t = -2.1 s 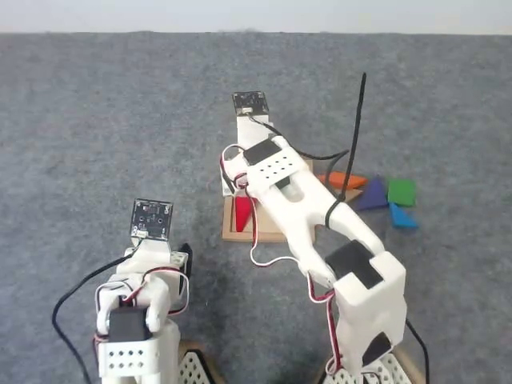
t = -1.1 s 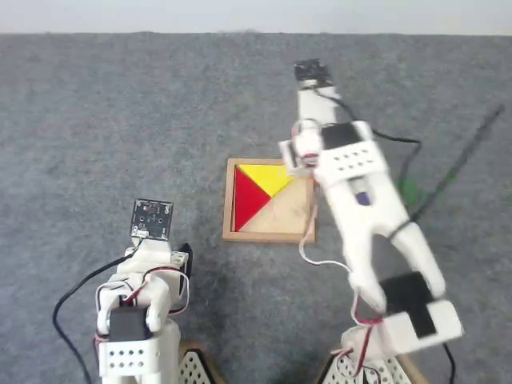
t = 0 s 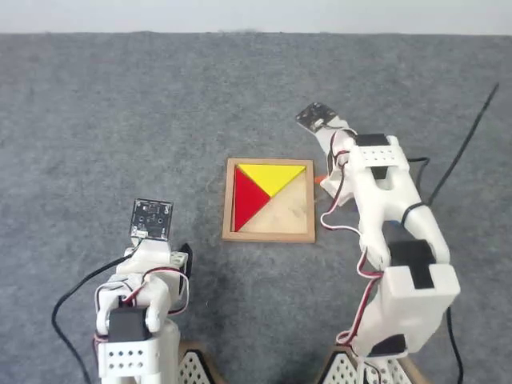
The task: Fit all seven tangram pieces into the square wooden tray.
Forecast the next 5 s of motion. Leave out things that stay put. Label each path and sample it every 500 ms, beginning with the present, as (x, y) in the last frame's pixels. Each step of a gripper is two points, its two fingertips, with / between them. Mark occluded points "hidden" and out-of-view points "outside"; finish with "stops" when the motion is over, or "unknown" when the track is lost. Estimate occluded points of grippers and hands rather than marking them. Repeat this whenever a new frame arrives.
orange parallelogram: (340, 181) (338, 180) (337, 179) (335, 178) hidden hidden (340, 190) (331, 196) hidden hidden hidden
right gripper: (346, 194)/(363, 181) (350, 193)/(367, 179) (354, 191)/(371, 178) (350, 190)/(367, 177) (335, 191)/(350, 176) (338, 190)/(353, 178) (339, 196)/(350, 184) (313, 211)/(317, 195) (284, 221)/(288, 205) (286, 220)/(295, 206) (278, 218)/(285, 203)

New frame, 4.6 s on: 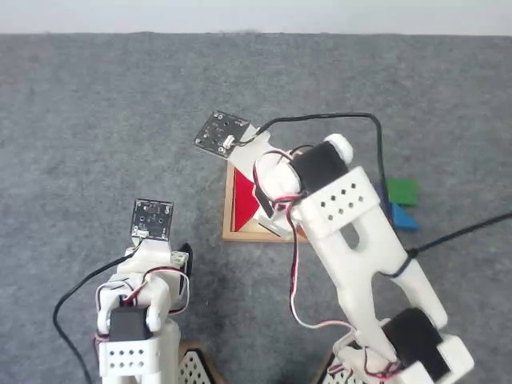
square wooden tray: (269, 200) (269, 200) (269, 200) (269, 200) (269, 200) (269, 200) (269, 200) (277, 200) (283, 199) stops
large red triangle: (247, 198) (247, 198) (247, 198) (247, 198) (247, 198) (247, 198) (247, 198) (255, 198) (260, 198) stops
large yellow triangle: hidden hidden hidden hidden (271, 176) (271, 176) (271, 176) (278, 176) (282, 176) stops
orange parallelogram: hidden hidden (262, 207) (278, 202) (294, 197) (294, 191) (294, 189) (302, 194) (308, 197) stops
right gripper: (286, 220)/(297, 206) (276, 217)/(282, 202) (266, 214)/(266, 198) (277, 205)/(285, 194) (287, 195)/(303, 189) (286, 188)/(303, 187) (286, 186)/(303, 185) (286, 186)/(306, 184) (288, 181)/(309, 177) (304, 195)/(324, 190) (312, 205)/(331, 201)

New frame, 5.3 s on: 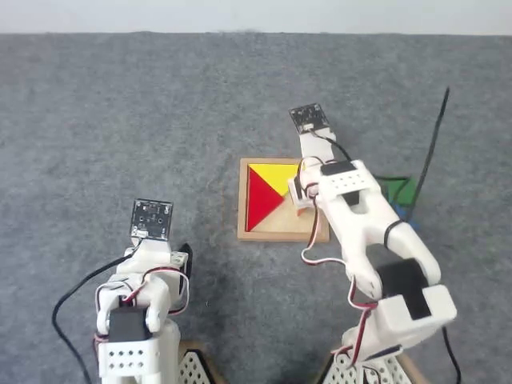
right gripper: (309, 202)/(327, 197) (318, 196)/(338, 191) (346, 218)/(362, 204) (346, 218)/(362, 204) (344, 219)/(358, 205) (344, 215)/(354, 206) (338, 196)/(350, 188) (292, 197)/(306, 193) (283, 196)/(299, 193) (287, 198)/(303, 195) (292, 202)/(308, 198)

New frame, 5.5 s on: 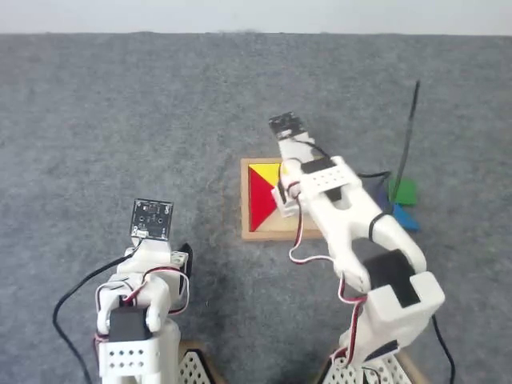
purple triangle: (377, 203) hidden (377, 203) (375, 207) (373, 206) (368, 198) hidden (367, 197) stops
green square: (402, 192) (404, 192) hidden hidden hidden (396, 192) hidden hidden hidden (296, 206) (296, 206)
right gripper: (298, 206)/(314, 201) (304, 196)/(322, 191) (352, 198)/(374, 192) (385, 202)/(412, 193) (386, 199)/(413, 189) (384, 192)/(410, 182) (330, 186)/(353, 174) (294, 208)/(312, 190) (288, 216)/(306, 194) (302, 213)/(323, 194) (340, 206)/(364, 196)

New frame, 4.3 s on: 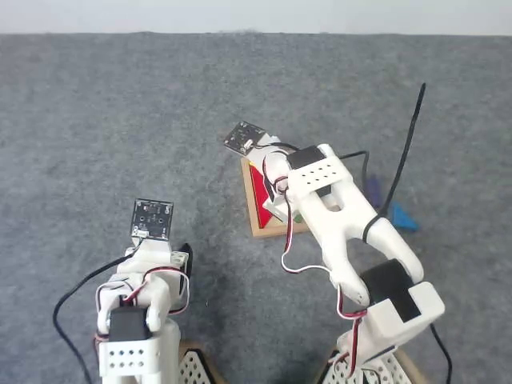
small blue triangle: (402, 218) hidden hidden hidden hidden (402, 218) hidden (402, 218) (401, 219) (400, 221) (390, 220)
right gripper: (287, 216)/(307, 193) (325, 209)/(348, 195) (363, 201)/(389, 197) (378, 205)/(404, 204) (388, 212)/(413, 213) (398, 218)/(422, 221) (396, 227)/(419, 230) (388, 207)/(411, 206) (390, 211)/(411, 210) (391, 214)/(409, 214) (384, 209)/(397, 210)

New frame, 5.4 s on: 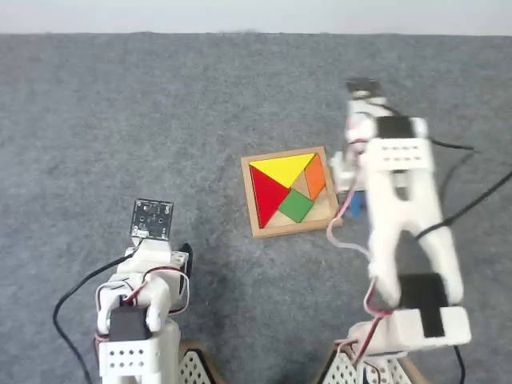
small blue triangle: (358, 202) (302, 205) (291, 207) (282, 208) (281, 209) (281, 207) (278, 201) (277, 196) (277, 193) (276, 194) (280, 207)
right gripper: (353, 194)/(366, 192) (290, 201)/(300, 191) (281, 202)/(291, 192) (278, 204)/(288, 192) (294, 214)/(306, 203) (292, 227)/(302, 219) (289, 216)/(298, 208) (287, 202)/(296, 195) (286, 189)/(294, 183) (280, 186)/(290, 182) (287, 199)/(297, 196)

